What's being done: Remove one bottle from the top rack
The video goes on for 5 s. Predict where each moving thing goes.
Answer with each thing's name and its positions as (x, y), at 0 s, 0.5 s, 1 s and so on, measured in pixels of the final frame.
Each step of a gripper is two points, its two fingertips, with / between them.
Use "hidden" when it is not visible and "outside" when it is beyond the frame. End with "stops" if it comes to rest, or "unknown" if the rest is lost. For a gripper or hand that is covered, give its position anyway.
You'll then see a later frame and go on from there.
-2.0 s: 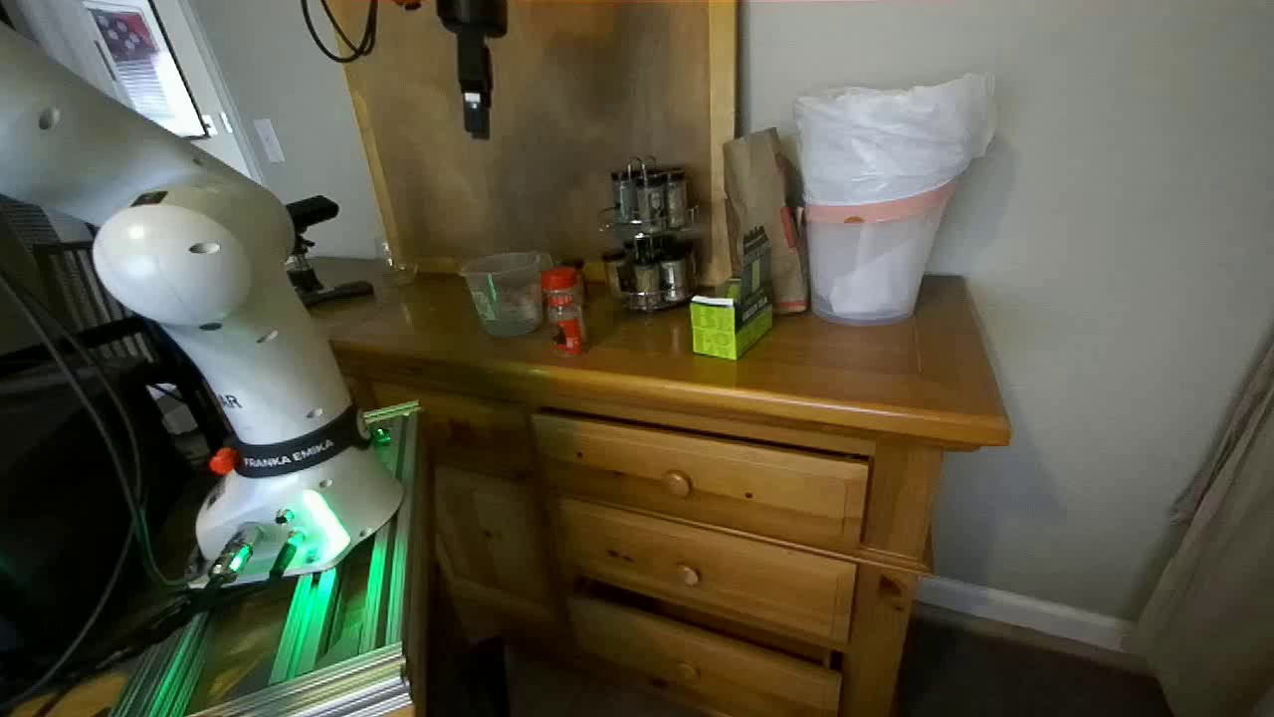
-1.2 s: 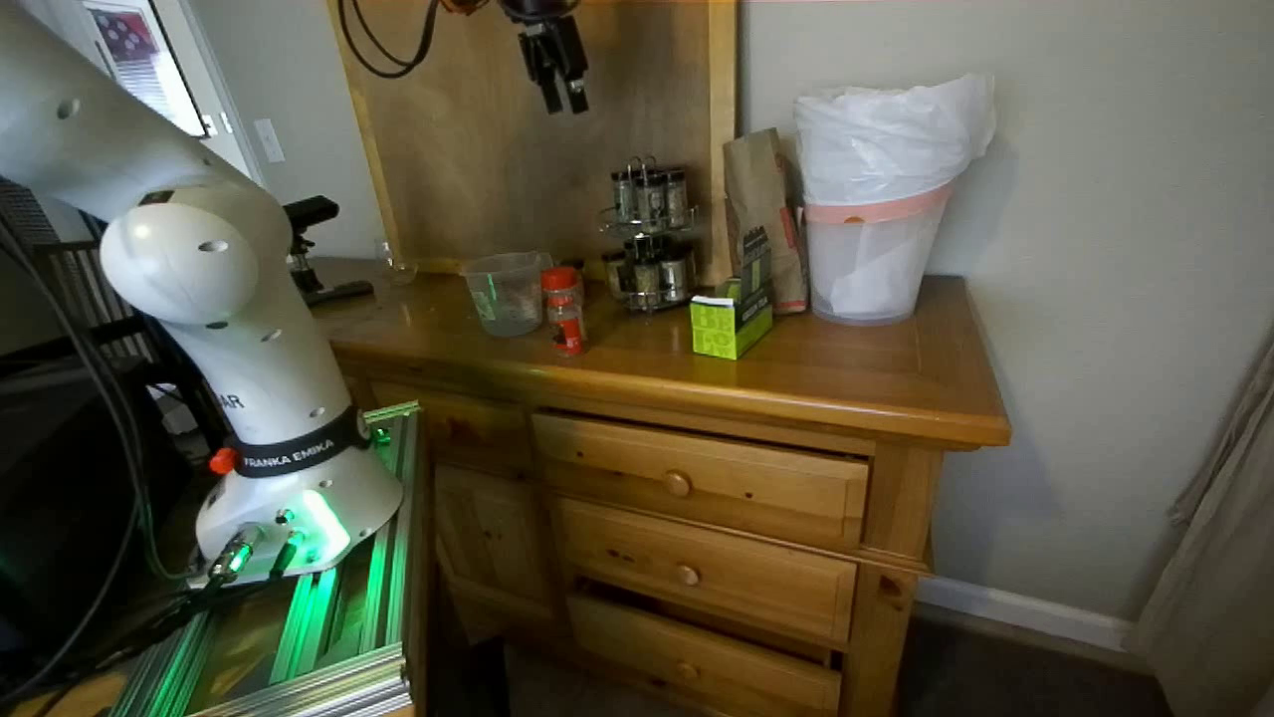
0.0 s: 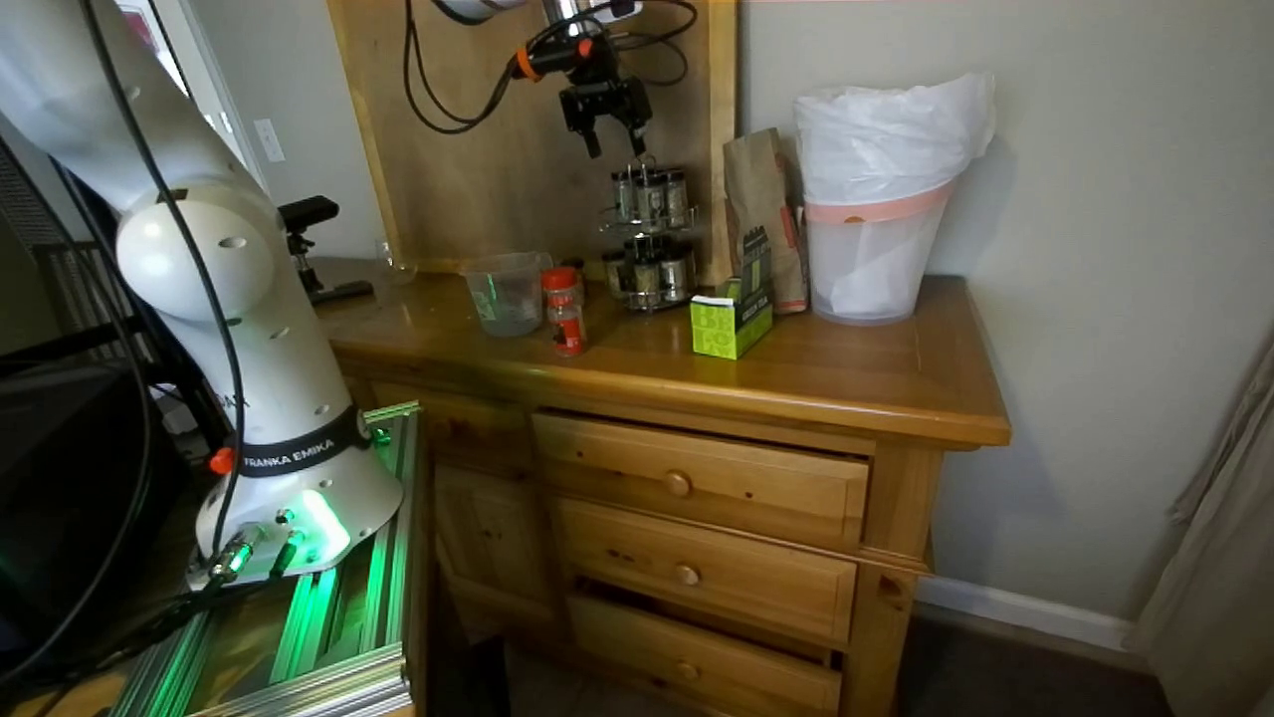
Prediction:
glass spice bottle with black cap: (651, 201) (651, 201) (651, 201) (650, 201) (647, 197) (633, 172) (610, 208) (597, 233) (631, 256) (674, 285) (677, 288)
gripper: (640, 154)/(600, 157) (657, 178)/(614, 181) (662, 188)/(625, 190) (667, 189)/(635, 191) (663, 190)/(641, 191) (648, 151)/(626, 152) (617, 180)/(600, 177) (606, 230)/(596, 221) (638, 245)/(627, 235) (694, 278)/(684, 268) (695, 274)/(684, 266)

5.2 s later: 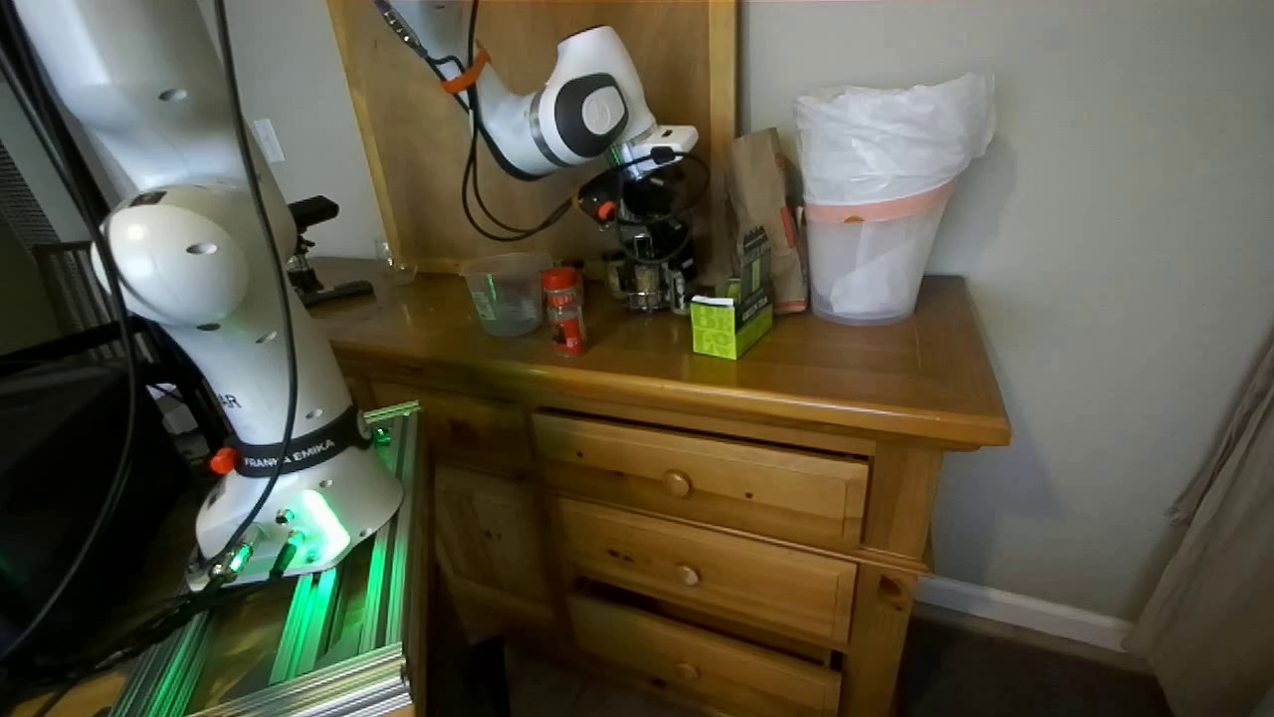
gripper: (691, 277)/(680, 270) (695, 293)/(684, 286) (704, 291)/(688, 280) (700, 259)/(677, 241) (683, 213)/(646, 200) (635, 174)/(587, 162) (632, 169)/(584, 157) (669, 145)/(620, 145) (673, 155)/(633, 156) (684, 164)/(648, 164) (689, 166)/(653, 165)

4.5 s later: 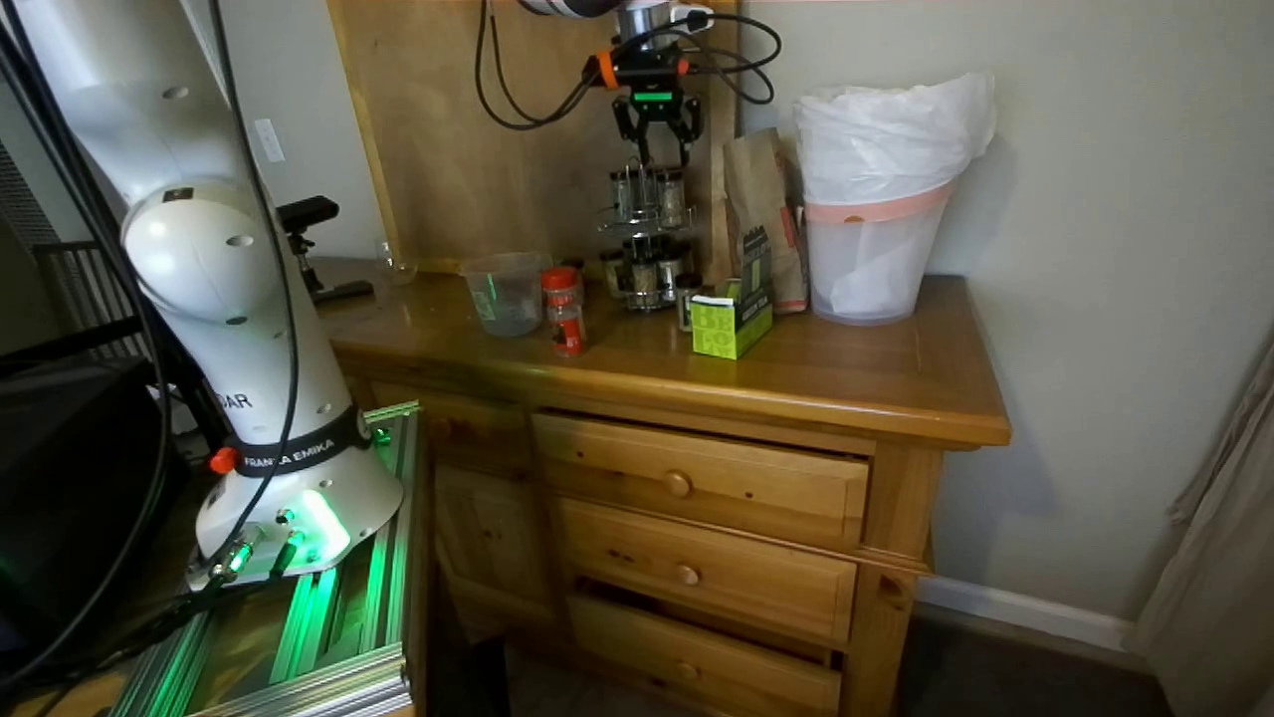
glass bottle of greenish herbs with black cap: (671, 197) (671, 197) (670, 197) (669, 197) (669, 195) (669, 177) (665, 177) (644, 246) (660, 282) (666, 299) (669, 311)
gripper: (685, 165)/(648, 164) (689, 166)/(653, 166) (689, 178)/(655, 178) (688, 183)/(655, 182) (683, 184)/(658, 185) (682, 159)/(656, 160) (678, 157)/(652, 158) (658, 231)/(634, 227) (675, 269)/(653, 263) (683, 285)/(662, 278) (680, 299)/(659, 291)

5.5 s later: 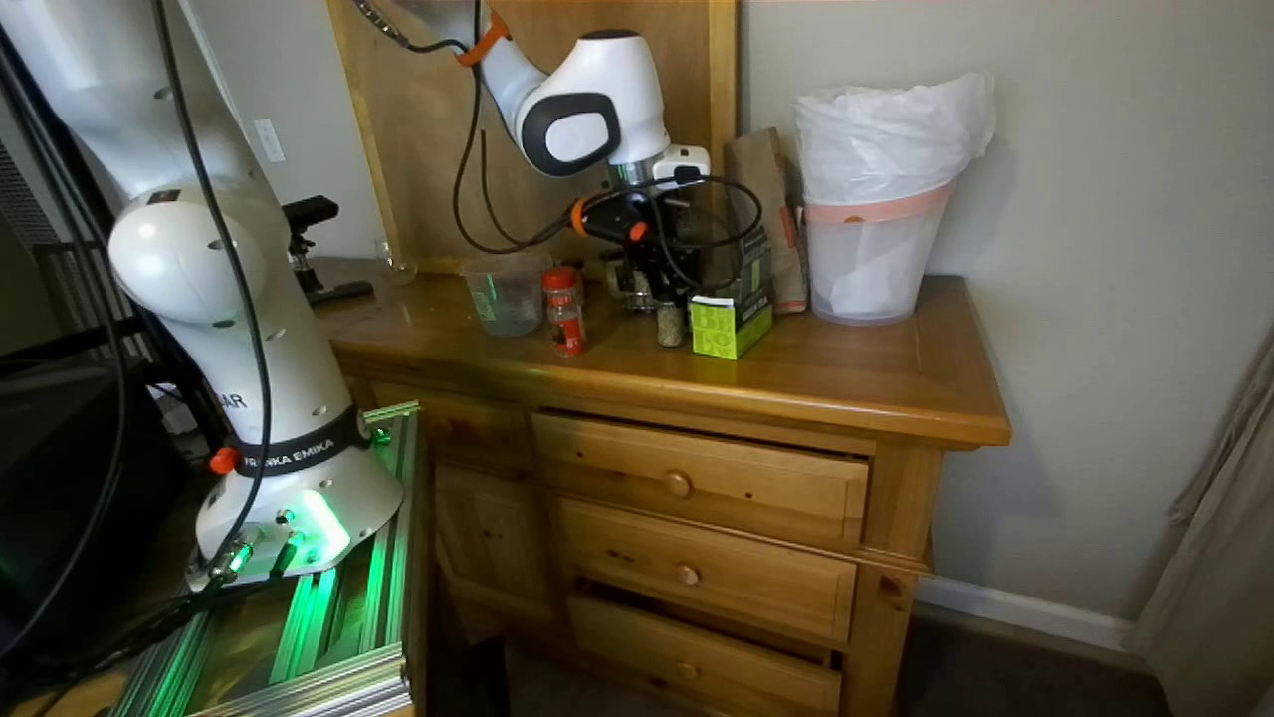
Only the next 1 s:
gripper: (681, 304)/(660, 296) (688, 301)/(656, 290) (694, 234)/(650, 227)

